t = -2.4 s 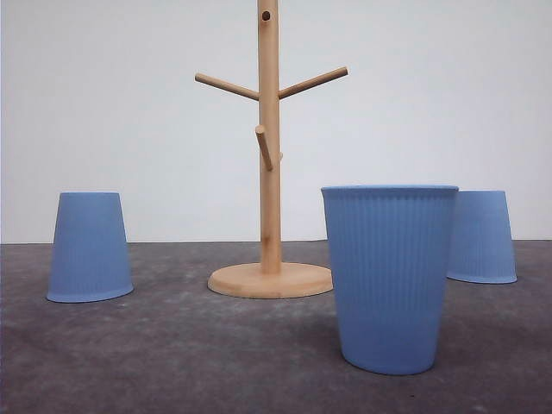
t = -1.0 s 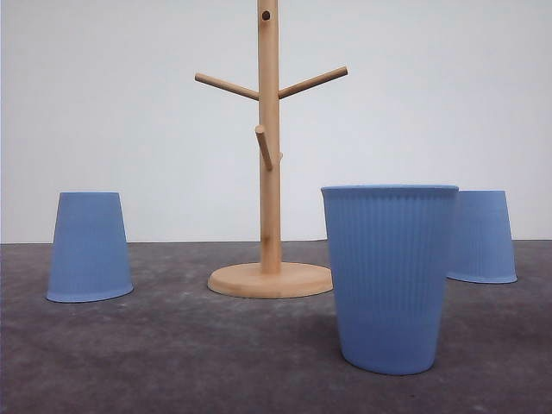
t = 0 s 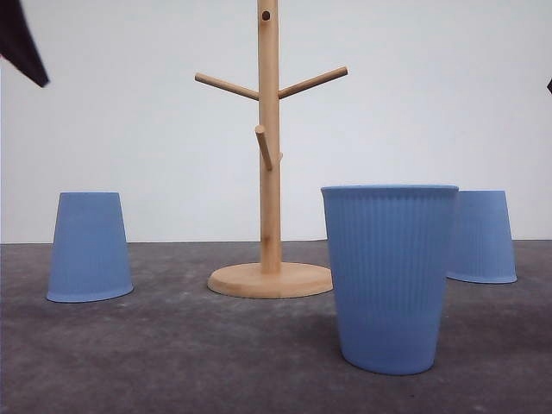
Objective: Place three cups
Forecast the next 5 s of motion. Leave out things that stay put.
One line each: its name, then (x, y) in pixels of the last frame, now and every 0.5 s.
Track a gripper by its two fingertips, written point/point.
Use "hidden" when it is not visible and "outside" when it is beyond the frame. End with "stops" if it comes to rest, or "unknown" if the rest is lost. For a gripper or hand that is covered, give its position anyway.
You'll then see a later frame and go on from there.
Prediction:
blue ribbed cup: (90, 248) (90, 248) (90, 248) (89, 247) (88, 247) (77, 193) (88, 96) (131, 66) (162, 73) (191, 86) (199, 93)
robot's left gripper: outside/(25, 89) (46, 163)/(98, 151) (67, 222)/(116, 215) (72, 225)/(119, 218) (79, 223)/(108, 219) (57, 181)/(88, 175) (61, 73)/(86, 57) (110, 49)/(122, 23) (136, 76)/(145, 51) (169, 84)/(179, 60) (184, 93)/(196, 69)

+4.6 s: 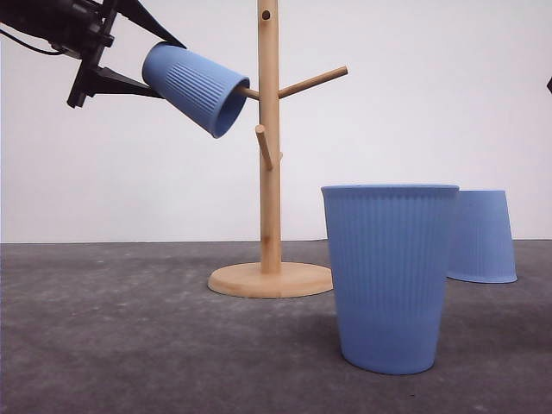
blue ribbed cup: (197, 89) (200, 94) (204, 99) (206, 105) stops
robot's left gripper: (173, 85)/(184, 61) (183, 96)/(198, 66) (181, 100)/(201, 60) (170, 106)/(189, 67) (111, 77)/(135, 41) (36, 63)/(68, 40) outside/(18, 89) outside/(20, 92) stops
robot's right gripper: outside outside outside outside outside outside outside (514, 113)/outside (468, 166)/(517, 175) (454, 212)/(500, 219) (460, 228)/(490, 233)

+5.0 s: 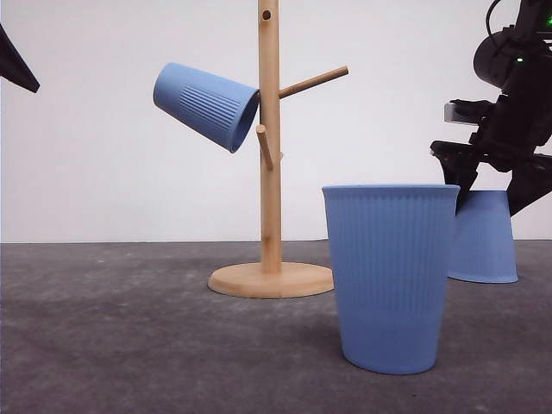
blue ribbed cup: (480, 237) (487, 191) (469, 139) (445, 83) (411, 50) (358, 85) (340, 94) (333, 102) stops
robot's right gripper: (457, 228)/(493, 234) (464, 227)/(493, 232) (461, 122)/(489, 132) (476, 38)/(496, 70) (434, 16)/(444, 51) (380, 42)/(390, 74) (345, 65)/(357, 97) (336, 67)/(352, 107) (337, 68)/(356, 113) (371, 28)/(390, 75) (393, 73)/(433, 115)

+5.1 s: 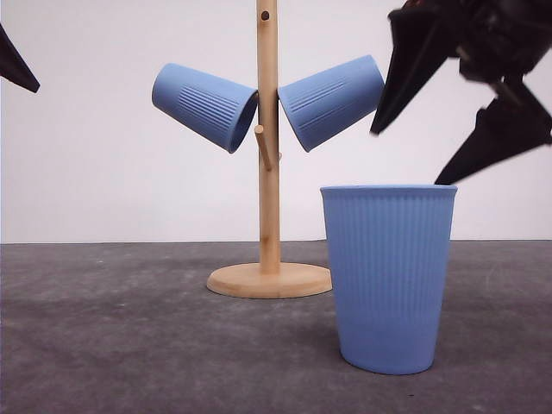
blue ribbed cup: (389, 276) (389, 276) (387, 265) (361, 180) (317, 57) (298, 14) (299, 10) (301, 2) (303, 14) (306, 51) (279, 96)
robot's left gripper: outside/(20, 93) outside/(20, 93) outside/(23, 93) (59, 128)/(86, 67) (176, 122)/(176, 6) (269, 91)/outside (284, 58)/outside (281, 48)/outside (282, 48)/outside (282, 98)/(285, 12) (258, 150)/(283, 83)
robot's right gripper: (377, 150)/(425, 191) (398, 223)/(442, 247) (411, 253)/(411, 253) (383, 185)/(383, 185) (344, 100)/(344, 100) (331, 54)/(332, 54) (332, 54)/(333, 54) (326, 43)/(330, 57) (330, 37)/(346, 88) (387, 26)/(397, 67) (456, 127)/(478, 151)

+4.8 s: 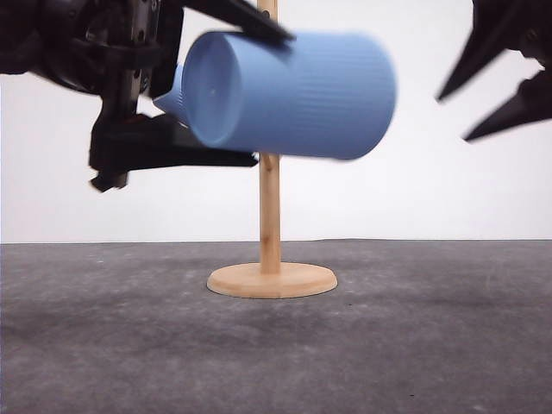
blue ribbed cup: (290, 95) (257, 97) (223, 113) (236, 142) (242, 152) (262, 162) (261, 165) (257, 165) stops
robot's left gripper: (268, 138)/(288, 64) (260, 112)/(283, 56) (221, 126)/(241, 82) (242, 153)/(259, 112) (247, 169)/(263, 129) (241, 175)/(262, 121) (252, 153)/(270, 93) (202, 145)/(231, 83) (75, 99)/(98, 78) outside/(20, 69) outside
robot's right gripper: (437, 106)/(457, 135) (456, 127)/(477, 151) (453, 126)/(474, 149) (448, 125)/(469, 149) (448, 125)/(468, 149) (446, 124)/(466, 148) (446, 125)/(467, 149) (448, 125)/(469, 150) (468, 147)/(492, 167) (530, 86)/outside outside

